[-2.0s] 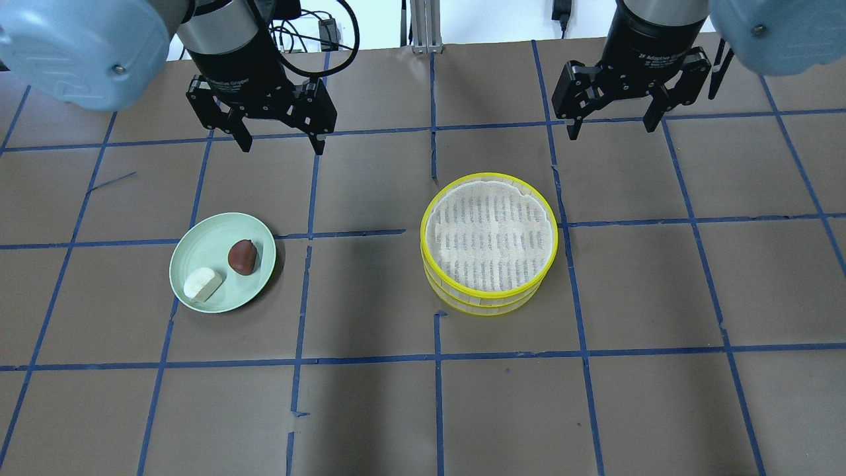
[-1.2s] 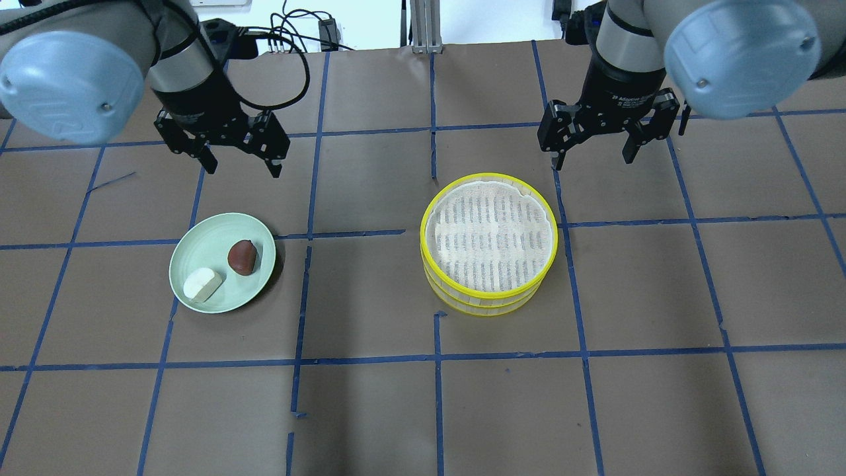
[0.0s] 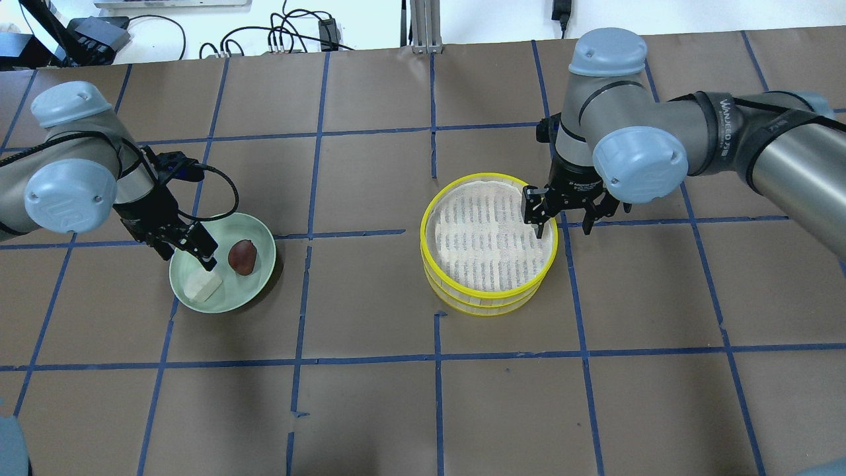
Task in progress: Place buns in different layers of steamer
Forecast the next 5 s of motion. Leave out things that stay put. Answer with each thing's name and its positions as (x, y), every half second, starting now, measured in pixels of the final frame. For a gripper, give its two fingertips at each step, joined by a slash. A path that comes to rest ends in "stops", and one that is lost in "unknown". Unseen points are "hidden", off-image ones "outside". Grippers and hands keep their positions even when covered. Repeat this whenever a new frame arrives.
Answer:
yellow-rimmed steamer layer: (489, 239) (500, 238) (513, 221) (567, 198) (610, 204) (619, 208) (622, 210) (621, 210) (621, 208) (597, 210) (557, 215)
white bun: (202, 284) (202, 284) (202, 284) (204, 283) (221, 247) (348, 234) (445, 237) (467, 245) (475, 273) (482, 288) (482, 282)
robot's left gripper: (173, 258)/(212, 267) (173, 269)/(210, 279) (185, 279)/(212, 287) (197, 284)/(207, 287) (217, 247)/(220, 248) (343, 216)/(346, 216) (452, 242)/(455, 242) (467, 243)/(485, 240) (463, 241)/(495, 235) (420, 229)/(454, 225) (302, 211)/(342, 211)
robot's right gripper: (539, 232)/(585, 228) (560, 236)/(569, 235) (579, 213)/(584, 213) (637, 191)/(642, 191) (681, 192)/(686, 191) (692, 193)/(698, 192) (693, 193)/(698, 192) (693, 193)/(698, 192) (692, 192)/(698, 191) (683, 192)/(688, 191) (626, 201)/(631, 200)

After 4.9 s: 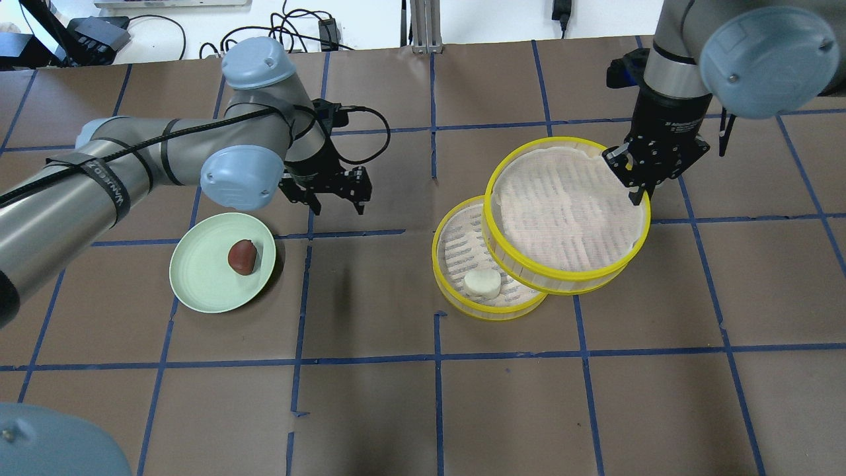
yellow-rimmed steamer layer: (566, 214) (519, 219) (505, 231) (504, 235) (502, 237) (502, 243) stops
brown bun: (242, 257) (242, 257) (242, 257) (243, 254) (227, 220) (243, 183) (281, 184) (351, 192) (439, 204) (478, 235) (491, 258)
robot's left gripper: (322, 212)/(361, 211) (238, 231)/(274, 235) (227, 254)/(261, 259) (238, 260)/(251, 262) (225, 226)/(231, 226) (239, 186)/(246, 186) (271, 184)/(279, 184) (345, 196)/(353, 196) (437, 205)/(444, 204) (471, 223)/(481, 221) (446, 214)/(498, 205)
robot's right gripper: (636, 200)/(641, 199) (585, 210)/(590, 210) (569, 226)/(574, 226) (568, 231)/(573, 231) (567, 232)/(572, 232) (566, 240)/(570, 240) (564, 240)/(572, 239) (557, 209)/(610, 208) (579, 180)/(644, 179) (592, 164)/(660, 164) (595, 158)/(665, 157)

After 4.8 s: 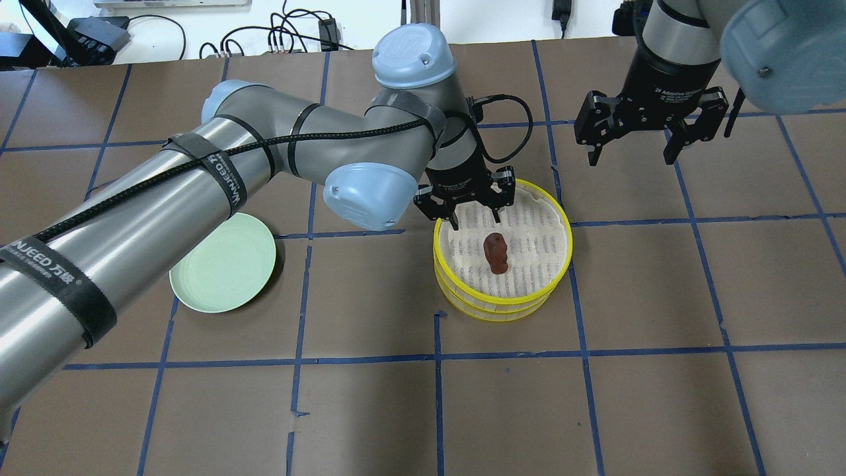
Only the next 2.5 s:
brown bun: (496, 253) (486, 264) (478, 272) stops
robot's left gripper: (459, 224)/(494, 217) (419, 194)/(478, 184) (304, 151)/(366, 147) (200, 154)/(265, 154) (184, 153)/(250, 156) (185, 154)/(251, 157)
robot's right gripper: (594, 160)/(663, 159) (599, 155)/(671, 155) (619, 139)/(694, 139) stops

